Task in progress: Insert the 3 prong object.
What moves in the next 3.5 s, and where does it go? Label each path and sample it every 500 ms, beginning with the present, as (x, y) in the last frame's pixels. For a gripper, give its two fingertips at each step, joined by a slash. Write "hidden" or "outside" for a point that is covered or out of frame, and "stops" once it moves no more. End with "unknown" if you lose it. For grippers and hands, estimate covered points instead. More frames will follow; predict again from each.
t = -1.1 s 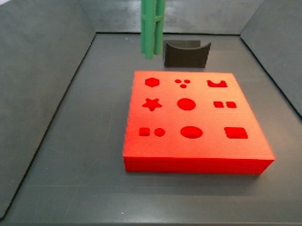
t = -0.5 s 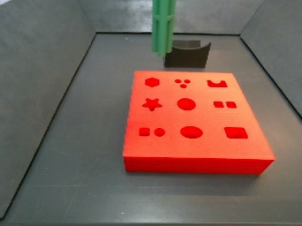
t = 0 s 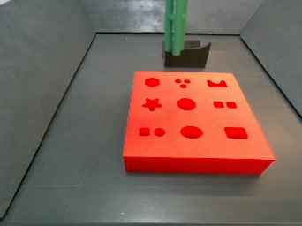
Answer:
green three-prong peg: (177, 11) (190, 25) (194, 32) (192, 32) (194, 40) (190, 45) (191, 51) (187, 64)
gripper: outside outside (208, 5)/(185, 8) (206, 8)/(186, 10) (209, 19)/(189, 22) (201, 26)/(181, 27) (204, 31)/(185, 33) (197, 47)/(178, 49)

